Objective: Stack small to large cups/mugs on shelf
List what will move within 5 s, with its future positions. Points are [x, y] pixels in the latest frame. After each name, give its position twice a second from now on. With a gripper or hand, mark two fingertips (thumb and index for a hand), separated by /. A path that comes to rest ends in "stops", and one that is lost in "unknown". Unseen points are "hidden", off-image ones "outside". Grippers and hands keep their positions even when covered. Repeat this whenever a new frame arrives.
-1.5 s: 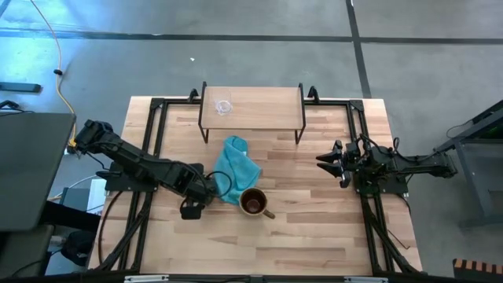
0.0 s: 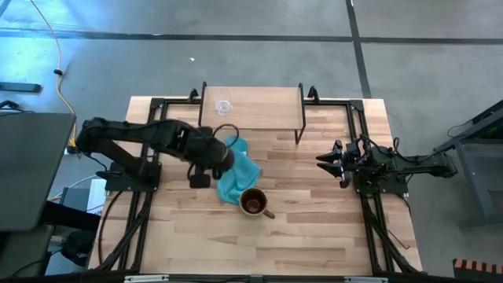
dark green mug: [222, 160] [224, 169] [225, 178] [225, 177] [224, 178] [223, 179] [222, 179] [221, 178] [220, 178] [222, 176] [228, 168]
robot's left gripper: [216, 162]/[216, 162] [223, 149]/[223, 149] [224, 167]/[224, 167] [225, 167]/[225, 167] [222, 180]/[222, 180] [220, 188]/[220, 190] [217, 183]/[216, 189] [218, 185]/[218, 191] [218, 181]/[218, 183] [218, 184]/[218, 184] [220, 180]/[220, 180]

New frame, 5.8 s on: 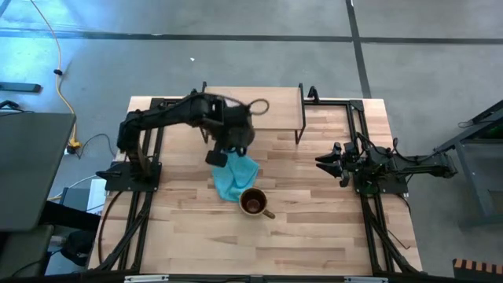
dark green mug: [242, 138] [244, 114] [248, 108] [251, 110] stops
robot's left gripper: [233, 145]/[233, 145] [238, 123]/[238, 123] [242, 117]/[242, 118] [243, 115]/[243, 116] [243, 116]/[243, 116] [243, 116]/[243, 117] [245, 118]/[244, 119] [243, 116]/[243, 116] stops

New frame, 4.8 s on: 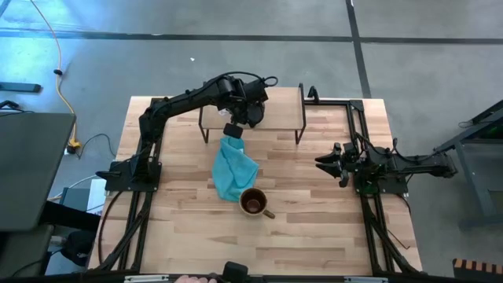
dark green mug: [252, 112] [252, 111] [254, 110] [254, 110] [254, 107] [254, 104] stops
human hand: [213, 280]/[204, 278] [213, 279]/[204, 278] [214, 278]/[204, 278] [211, 277]/[202, 278] [211, 275]/[201, 276] [210, 273]/[199, 275] [208, 271]/[198, 273] [207, 268]/[196, 271] [207, 266]/[196, 268] stops
robot's left gripper: [246, 115]/[245, 116] [246, 114]/[246, 116] [247, 112]/[245, 117] [246, 111]/[245, 116] [250, 103]/[249, 109] [248, 103]/[247, 108] [248, 101]/[247, 107] [246, 99]/[245, 104] stops

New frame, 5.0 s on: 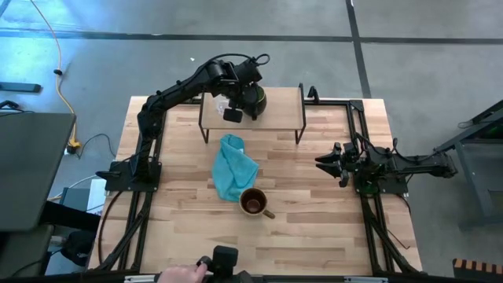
human hand: [204, 264]/[194, 266] [204, 265]/[194, 266] [204, 266]/[194, 267] [204, 266]/[194, 265] [205, 264]/[195, 263] [206, 266]/[197, 263] [213, 270]/[205, 263] [209, 274]/[203, 267] [207, 276]/[201, 270] stops
robot's left gripper: [245, 96]/[244, 101] [245, 97]/[243, 102] [244, 97]/[243, 102] [242, 100]/[241, 104] [244, 97]/[242, 101] [244, 99]/[243, 99] [247, 103]/[247, 104] [243, 105]/[243, 105] [242, 107]/[242, 107] [243, 109]/[243, 109] [244, 113]/[244, 113]

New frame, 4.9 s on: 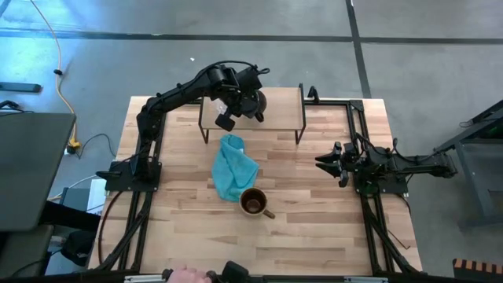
human hand: [209, 279]/[202, 272] [209, 279]/[202, 272] [210, 278]/[202, 271] [210, 278]/[202, 271] [210, 278]/[202, 271] [212, 275]/[204, 270] [212, 274]/[204, 268] [212, 273]/[203, 268] [213, 269]/[204, 267] stops
robot's left gripper: [243, 111]/[243, 111] [245, 115]/[245, 115] [242, 115]/[242, 115] [241, 114]/[241, 114] [242, 112]/[242, 112] [245, 109]/[244, 111] [246, 108]/[245, 110] [246, 108]/[245, 110] [247, 106]/[246, 108] [248, 103]/[247, 105] [250, 100]/[247, 106]

